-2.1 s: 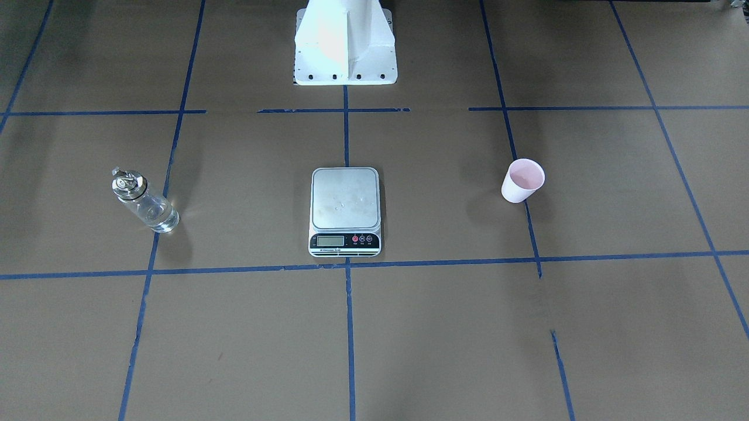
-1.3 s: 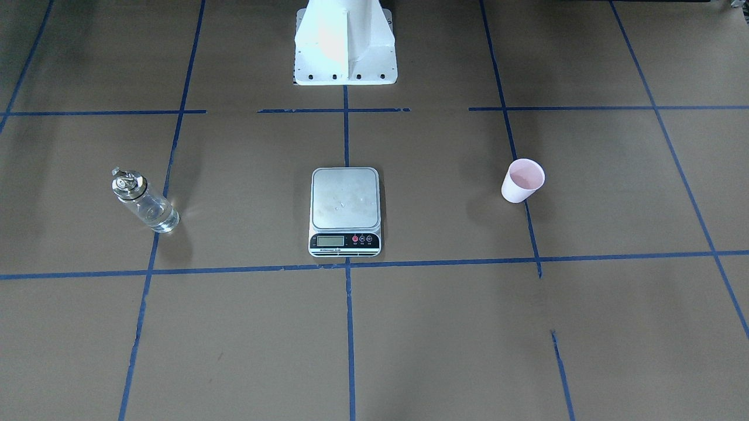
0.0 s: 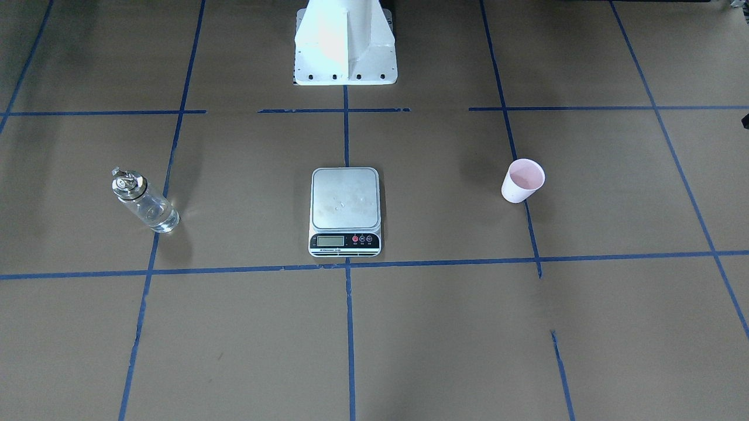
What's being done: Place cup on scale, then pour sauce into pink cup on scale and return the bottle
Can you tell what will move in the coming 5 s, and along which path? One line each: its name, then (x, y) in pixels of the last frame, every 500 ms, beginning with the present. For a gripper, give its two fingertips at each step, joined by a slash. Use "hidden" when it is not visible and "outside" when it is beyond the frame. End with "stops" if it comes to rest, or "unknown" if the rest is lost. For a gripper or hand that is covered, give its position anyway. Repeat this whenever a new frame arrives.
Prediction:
robot's left gripper: outside (713, 142)/(662, 124) (634, 130)/(589, 126) (588, 143)/(546, 146) (583, 168)/(543, 172) (571, 173)/(532, 177) (570, 175)/(532, 179) (563, 175)/(525, 179) (555, 180)/(517, 183) (548, 183)/(517, 186) (537, 185)/(527, 185)

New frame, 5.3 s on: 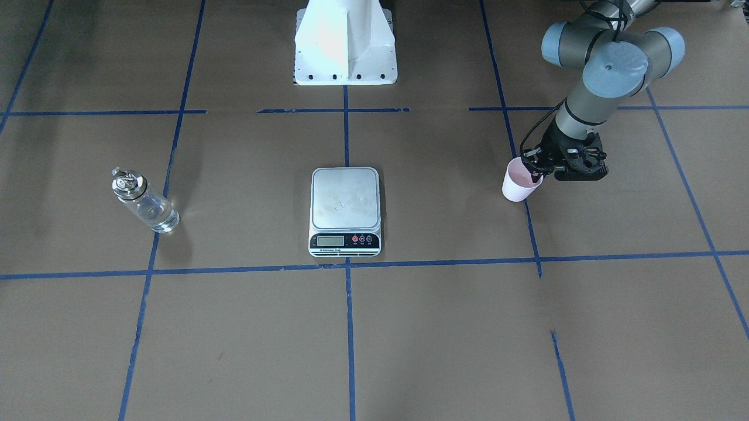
pink cup: (522, 180) (514, 161) (477, 153) (420, 153) (367, 155) (345, 169) (341, 174) (340, 179) (342, 182) stops
robot's left gripper: (534, 184)/(532, 184) (528, 170)/(527, 170) (507, 146)/(505, 146) (449, 133)/(447, 133) (381, 153)/(379, 153) (357, 167)/(356, 167) (351, 173)/(350, 174) (351, 178)/(350, 179) (353, 182)/(351, 182) (356, 184)/(351, 186) (371, 174)/(333, 187)

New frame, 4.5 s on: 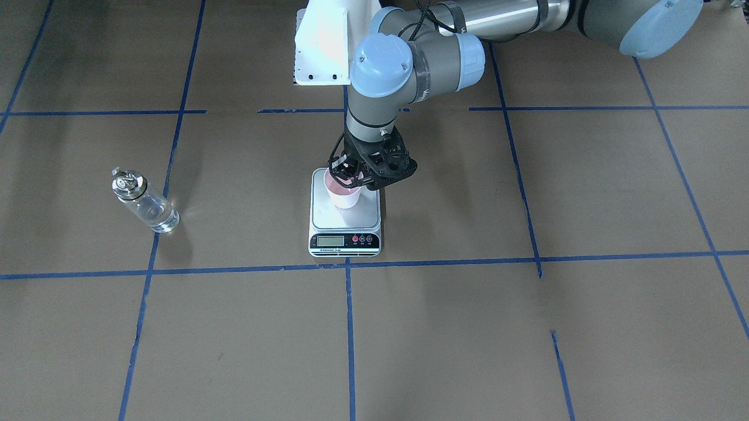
robot's left gripper: (355, 184)/(352, 185) (370, 175)/(335, 187) (399, 147)/(355, 153) (453, 139)/(407, 139) (516, 134)/(466, 129) (608, 138)/(553, 130) (703, 152)/(641, 140) (735, 181)/(674, 167) outside/(728, 182) outside/(745, 189) outside/(746, 189)
robot's right gripper: outside outside outside outside (63, 78)/(14, 81) (146, 91)/(98, 92) (162, 96)/(115, 100) (154, 113)/(109, 119) (147, 124)/(100, 128) (152, 133)/(107, 138) (169, 135)/(126, 142)

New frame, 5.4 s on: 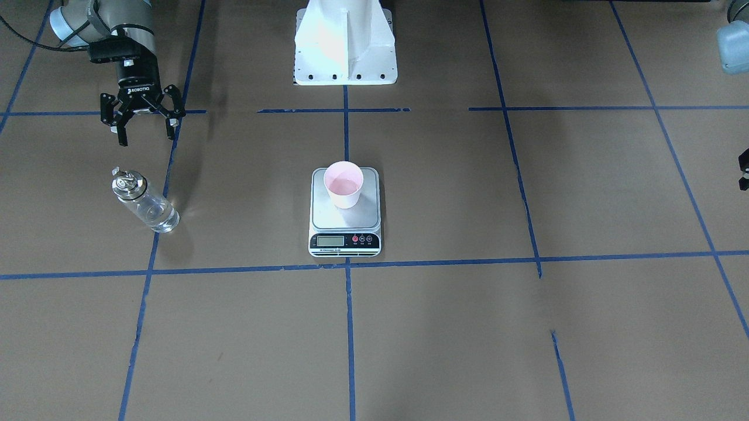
robot's right gripper: (170, 140)/(126, 146) (166, 163)/(121, 166) (163, 176)/(117, 177) (167, 182)/(121, 182) (168, 187)/(121, 187) (167, 196)/(120, 195) (170, 203)/(123, 202) (173, 209)/(126, 208) (172, 211)/(126, 209) (167, 213)/(133, 214) (166, 207)/(132, 210)

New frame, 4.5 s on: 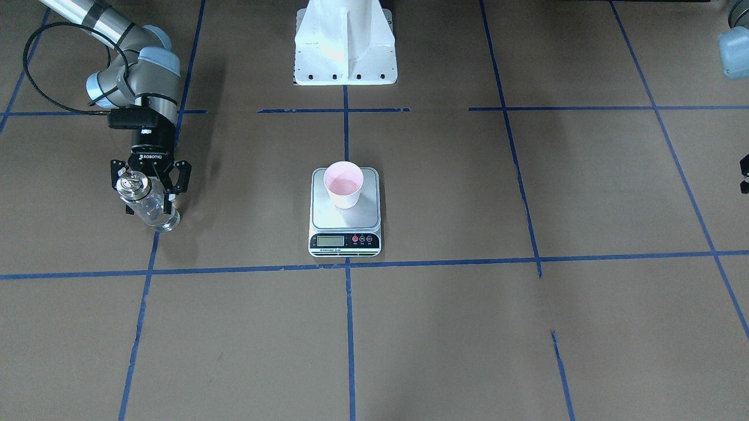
clear glass bottle with metal spout: (149, 202) (147, 195) (143, 190) (132, 193) (140, 188) (150, 183) (171, 177) (198, 175) (226, 183) (241, 186) (249, 186)
robot's left gripper: outside/(747, 192) outside/(747, 191) outside/(748, 190) outside outside outside stops
robot's right gripper: (166, 214)/(133, 214) (167, 208)/(132, 210) (166, 201)/(128, 205) (159, 205)/(116, 210) (162, 193)/(117, 195) (170, 196)/(126, 196) (191, 197)/(152, 192) (220, 189)/(186, 181) (242, 198)/(214, 188) (260, 201)/(238, 191) (262, 202)/(242, 190)

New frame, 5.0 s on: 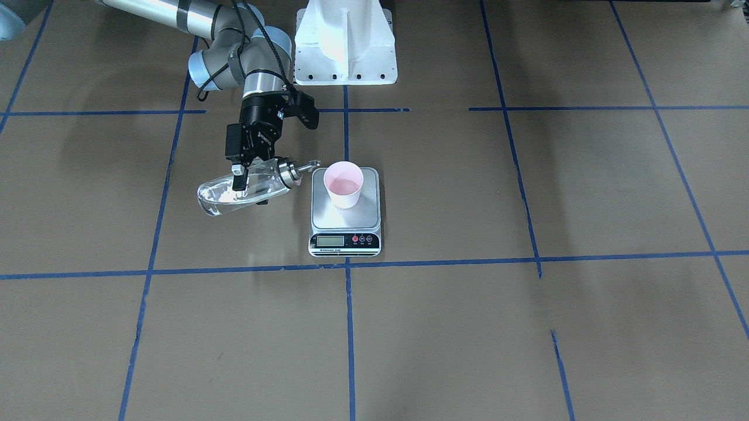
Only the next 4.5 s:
clear glass bottle with metal spout: (249, 186) (251, 182) (252, 180) (255, 178) (255, 176) (254, 173) stops
robot's right gripper: (262, 202)/(242, 190) (262, 200)/(245, 186) (260, 196)/(245, 180) (262, 196)/(250, 177) (262, 194)/(253, 174) (259, 191)/(253, 171) stops

